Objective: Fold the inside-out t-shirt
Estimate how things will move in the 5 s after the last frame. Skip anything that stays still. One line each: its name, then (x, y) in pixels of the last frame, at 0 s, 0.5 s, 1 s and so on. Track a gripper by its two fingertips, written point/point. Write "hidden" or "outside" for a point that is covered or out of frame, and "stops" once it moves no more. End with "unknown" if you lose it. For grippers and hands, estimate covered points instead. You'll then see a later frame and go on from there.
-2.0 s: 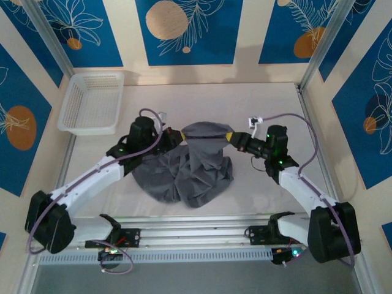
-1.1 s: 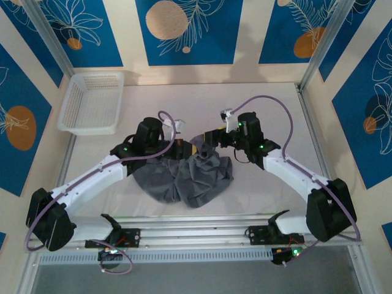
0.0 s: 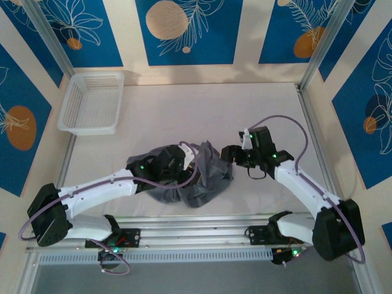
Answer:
gray t-shirt: (184, 173) (184, 173) (184, 173) (184, 173) (185, 172) (187, 168) (188, 144) (191, 131) (198, 150) (202, 165) (202, 165)
robot's left gripper: (190, 168)/(198, 174) (189, 166)/(197, 170) (186, 166)/(195, 170) (184, 167)/(192, 171) (182, 166)/(191, 170) (175, 176)/(190, 180) (168, 147)/(168, 147) (135, 74)/(135, 74) (164, 109)/(176, 110) (159, 179)/(166, 177) (161, 182)/(172, 182)
robot's right gripper: (222, 154)/(232, 157) (220, 174)/(228, 174) (215, 165)/(225, 160) (220, 176)/(228, 167) (221, 167)/(222, 167) (227, 123)/(227, 123) (242, 95)/(242, 95) (280, 87)/(280, 87) (256, 122)/(256, 122) (258, 129)/(258, 129) (259, 129)/(259, 129)

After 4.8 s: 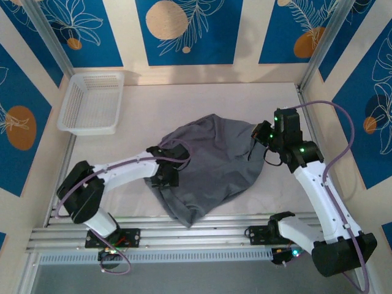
gray t-shirt: (202, 165) (202, 165) (202, 165) (203, 164) (202, 164) (202, 162) (199, 156) (206, 87) (222, 93) (212, 115) (213, 93)
robot's left gripper: (160, 183)/(171, 183) (162, 185)/(167, 185) (152, 175)/(152, 175) (136, 177)/(141, 176) (137, 180)/(144, 177) (138, 179)/(145, 176) (144, 174)/(144, 174) (64, 39)/(64, 39) (52, 44)/(52, 44) (90, 56)/(90, 56) (39, 66)/(39, 66)
robot's right gripper: (258, 129)/(258, 129) (259, 130)/(259, 130) (264, 130)/(264, 130) (268, 132)/(268, 132) (267, 132)/(267, 132) (267, 132)/(267, 132) (267, 132)/(267, 132) (356, 32)/(356, 32) outside outside (386, 16)/(386, 16)

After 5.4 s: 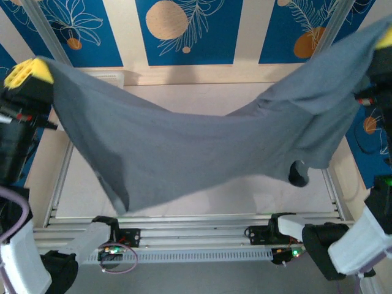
gray t-shirt: (202, 135) (207, 121) (205, 67) (204, 100) (204, 128) (205, 139) (205, 142) (206, 146) stops
robot's left gripper: (42, 57)/(42, 57) (111, 23)/(111, 23) (113, 34)/(113, 34) (150, 129)/(150, 129) (125, 143)/(130, 142) (126, 143)/(142, 139) (150, 126)/(150, 126) (151, 128)/(152, 128) (146, 126)/(155, 122) (133, 146)/(146, 140) (124, 167)/(137, 159)
robot's right gripper: outside outside (298, 23)/(299, 23) (256, 142)/(256, 142) (278, 152)/(279, 156) (270, 121)/(281, 134) (247, 128)/(247, 128) (248, 146)/(248, 146) (261, 147)/(265, 153) (270, 177)/(275, 184) (271, 182)/(271, 182)

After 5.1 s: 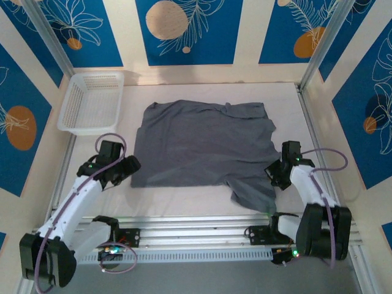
robot's left gripper: (123, 174)/(136, 165) (129, 193)/(139, 185) (136, 184)/(137, 182) (130, 184)/(130, 184) (131, 158)/(131, 158) (134, 152)/(134, 152) (128, 150)/(139, 144) (129, 156)/(141, 149) (130, 156)/(142, 150) (133, 159)/(146, 153) (154, 145)/(154, 145)
robot's right gripper: (272, 178)/(272, 178) (268, 175)/(268, 175) (266, 177)/(266, 177) (276, 187)/(276, 187) (282, 164)/(282, 164) (275, 151)/(275, 151) (279, 149)/(286, 158) (269, 180)/(273, 186) (252, 151)/(252, 151) (253, 132)/(259, 139) (256, 158)/(256, 158)

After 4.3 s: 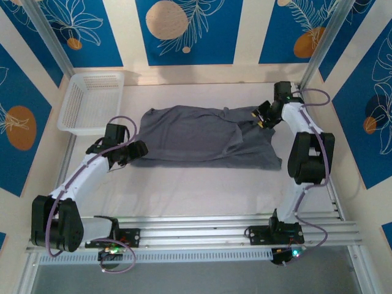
gray t-shirt: (206, 138) (206, 145) (207, 152) (207, 158) (206, 160) (206, 160) (207, 158) stops
robot's left gripper: (132, 157)/(145, 151) (151, 154)/(151, 154) (152, 153)/(152, 153) (145, 177)/(149, 175) (147, 156)/(157, 151) (145, 160)/(157, 156) (145, 162)/(157, 157) (140, 128)/(153, 125) (137, 128)/(153, 127) (136, 129)/(148, 129) (145, 128)/(146, 128)
robot's right gripper: (254, 115)/(259, 122) (248, 153)/(248, 153) (256, 158)/(256, 158) (260, 173)/(262, 176) (261, 125)/(270, 130) (260, 128)/(260, 128) (257, 80)/(265, 86) (252, 111)/(262, 114) (248, 119)/(259, 120) (254, 120)/(254, 120) (257, 119)/(257, 119)

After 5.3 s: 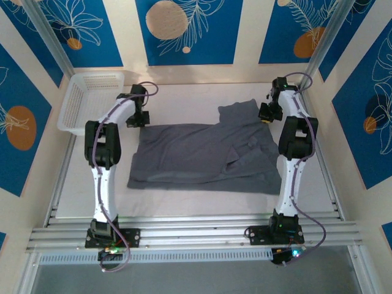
gray t-shirt: (209, 154) (209, 154) (209, 154) (209, 154) (210, 153) (209, 156) (210, 160) stops
robot's left gripper: (140, 126)/(140, 126) (138, 123)/(147, 120) (145, 126)/(148, 125) (142, 122)/(142, 122) (141, 118)/(141, 118) (137, 130)/(137, 130) (134, 138)/(134, 138) (129, 143)/(139, 138) (144, 136)/(157, 132) (143, 139)/(157, 135) (142, 140)/(156, 135)
robot's right gripper: (263, 120)/(264, 120) (262, 120)/(262, 120) (262, 120)/(262, 120) (265, 120)/(265, 120) (267, 114)/(267, 114) (271, 125)/(271, 125) (269, 142)/(269, 142) (266, 128)/(277, 135) (260, 125)/(267, 129) (258, 126)/(260, 127) (267, 114)/(267, 114)

